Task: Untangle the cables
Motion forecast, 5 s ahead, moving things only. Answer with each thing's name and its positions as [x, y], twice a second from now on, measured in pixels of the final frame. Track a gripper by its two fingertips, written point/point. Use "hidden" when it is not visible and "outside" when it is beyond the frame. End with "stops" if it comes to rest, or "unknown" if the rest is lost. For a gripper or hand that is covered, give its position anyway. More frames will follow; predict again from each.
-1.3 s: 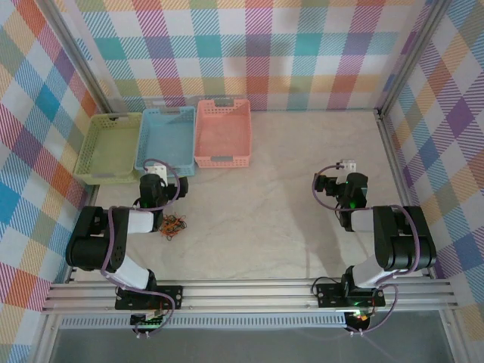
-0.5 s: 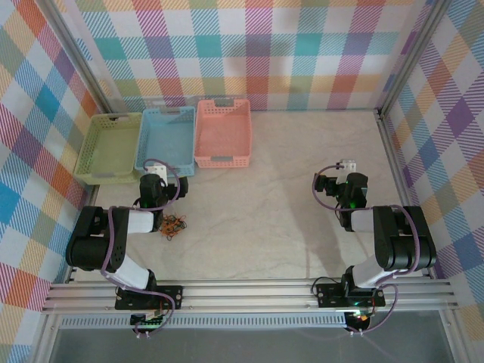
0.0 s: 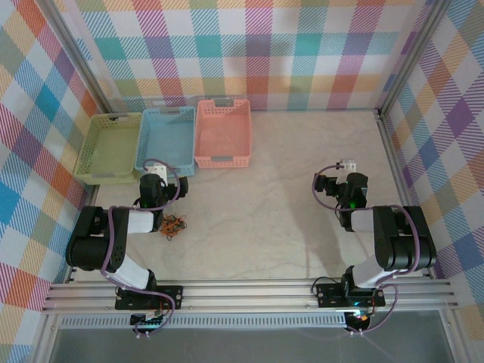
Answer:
green plastic basket: [110, 148] [110, 148] [110, 148] [110, 148] [110, 148] [113, 149] [120, 150] [134, 149] [157, 146] [179, 143] [180, 143]
blue plastic basket: [167, 141] [167, 141] [167, 141] [167, 141] [167, 141] [170, 141] [177, 139] [190, 139] [212, 140] [234, 141] [235, 141]
pink plastic basket: [223, 132] [223, 132] [223, 132] [223, 132] [223, 132] [226, 132] [232, 131] [245, 130] [266, 130] [288, 129] [290, 129]
robot's left gripper: [156, 179]/[181, 177] [156, 179]/[181, 177] [133, 146]/[160, 135] [126, 140]/[148, 127] [130, 150]/[147, 139] [135, 154]/[149, 146] [143, 154]/[149, 150] [167, 150]/[168, 150] [195, 151]/[196, 151] [207, 148]/[208, 148] [205, 143]/[221, 142]
robot's right gripper: [319, 173]/[344, 173] [319, 173]/[344, 173] [333, 149]/[361, 152] [317, 167]/[333, 172] [305, 174]/[320, 177] [305, 175]/[320, 179] stops

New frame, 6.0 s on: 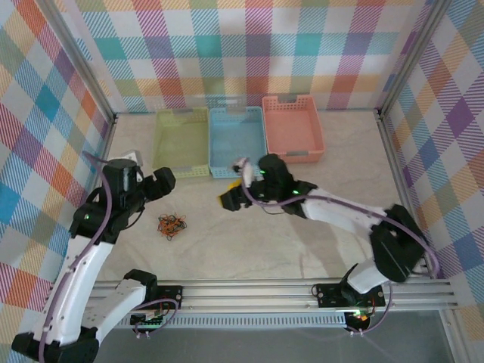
tangled multicolour cable bundle: [172, 226] [172, 226] [172, 226] [181, 225] [223, 222] [242, 219] stops
thin orange cable: [171, 225] [171, 225] [171, 225] [180, 224] [222, 220] [241, 217] stops
robot's left gripper: [145, 183]/[168, 174] [127, 192]/[152, 181] [126, 192]/[151, 182] [129, 194]/[155, 185] [160, 206]/[180, 199] [202, 214]/[218, 210] [223, 209]/[239, 205] [231, 210]/[242, 207] [232, 212]/[241, 210] stops
robot's right gripper: [218, 198]/[228, 189] [177, 210]/[188, 203] [172, 217]/[184, 215] [178, 219]/[179, 219] [223, 218]/[224, 218] [251, 213]/[253, 213] [255, 207]/[259, 208] [255, 205]/[260, 207] [252, 206]/[257, 208] [249, 210]/[254, 211] [249, 210]/[251, 211]

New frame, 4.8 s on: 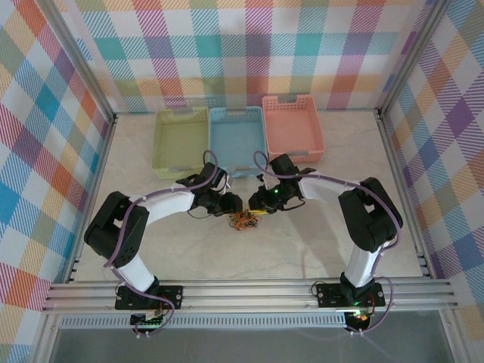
thin orange cable: [244, 218] [244, 217] [245, 214] [246, 210] [247, 207] [248, 206] [248, 205] [248, 206] [244, 203] [241, 200] [240, 198]
robot's left gripper: [233, 211]/[241, 210] [232, 212]/[241, 210] [232, 212]/[240, 211] [231, 213]/[240, 212] [224, 206]/[235, 204] [216, 198]/[230, 197] [239, 215]/[251, 214] [240, 206]/[241, 206] [230, 186]/[230, 187] [228, 179]/[228, 179] [230, 178]/[230, 178]
robot's right gripper: [248, 210]/[253, 212] [251, 211]/[252, 211] [251, 198]/[251, 198] [251, 184]/[251, 184] [258, 193]/[258, 192] [258, 188]/[258, 188] [258, 188]/[259, 188] [259, 189]/[259, 189] [258, 193]/[266, 186] [253, 210]/[258, 185] [234, 198]/[236, 175]

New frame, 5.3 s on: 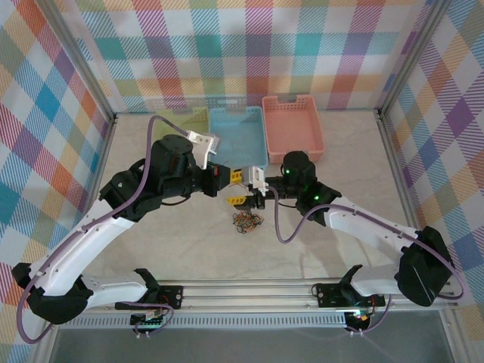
thin orange cable: [240, 197] [237, 192] [236, 194] [235, 188] [234, 183] [231, 185] [232, 195] [242, 196] [249, 194] stops
robot's left gripper: [232, 172]/[232, 173] [233, 166]/[233, 166] [225, 169]/[226, 169] [222, 157]/[222, 158] [220, 147]/[220, 147] [203, 165]/[204, 165] [200, 198]/[200, 198] [215, 205]/[232, 208] [214, 209]/[233, 214] [235, 197]/[253, 202] [246, 192]/[254, 195]
robot's right gripper: [226, 198]/[227, 182] [230, 197]/[230, 194] [235, 200]/[235, 198] [235, 208]/[236, 200] [234, 211]/[234, 203] [236, 195]/[236, 195] [239, 172]/[240, 172] [240, 168]/[240, 168] [251, 163]/[251, 163] [249, 165]/[250, 164] [248, 166]/[248, 166]

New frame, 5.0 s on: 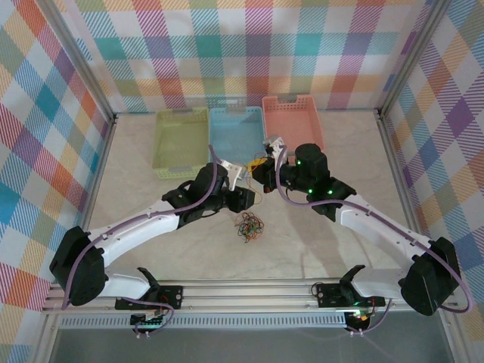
thin orange cable: [250, 191] [251, 189] [253, 187] [253, 187] [253, 186] [251, 185] [251, 187] [250, 190] [247, 191] [242, 193] [240, 186]
robot's left gripper: [246, 192]/[254, 195] [249, 191]/[249, 191] [243, 187]/[254, 192] [245, 188]/[254, 192] [243, 185]/[256, 191] [249, 185]/[253, 187] [250, 185]/[250, 185] [244, 181]/[245, 182] [241, 179]/[241, 179] [237, 172]/[237, 172] [236, 163]/[236, 163]
robot's right gripper: [248, 166]/[248, 166] [248, 166]/[249, 166] [249, 166]/[249, 166] [249, 166]/[249, 165] [248, 166]/[248, 165] [247, 167]/[248, 166] [247, 168]/[247, 168] [250, 166]/[250, 166] [253, 169]/[253, 168] [251, 190]/[263, 176] [246, 202]/[252, 188]

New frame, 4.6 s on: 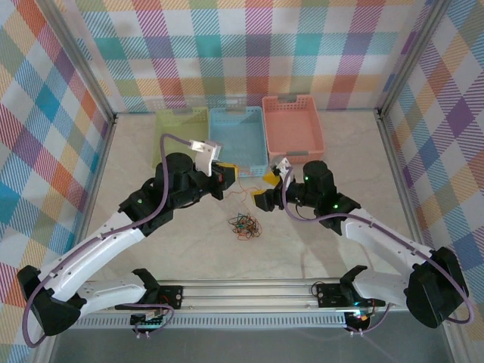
thin orange cable: [241, 193] [240, 185] [238, 176] [237, 168] [239, 158] [231, 144] [222, 140] [215, 140] [213, 149] [198, 141] [194, 144]
robot's left gripper: [237, 168]/[237, 168] [236, 162]/[236, 163] [237, 156]/[237, 156] [239, 142]/[239, 142] [231, 130]/[231, 130] [203, 92]/[203, 92] [172, 69]/[172, 69] [174, 81]/[175, 81] [169, 101]/[169, 101] [136, 97]/[136, 97] [138, 96]/[138, 95]
robot's right gripper: [251, 194]/[263, 179] [244, 204]/[250, 190] [241, 208]/[246, 198] [240, 208]/[245, 200] [241, 205]/[248, 197] [244, 203]/[253, 195] [245, 202]/[255, 194] [244, 209]/[253, 195] [247, 212]/[255, 193] [260, 193]/[277, 178] [250, 212]/[258, 191]

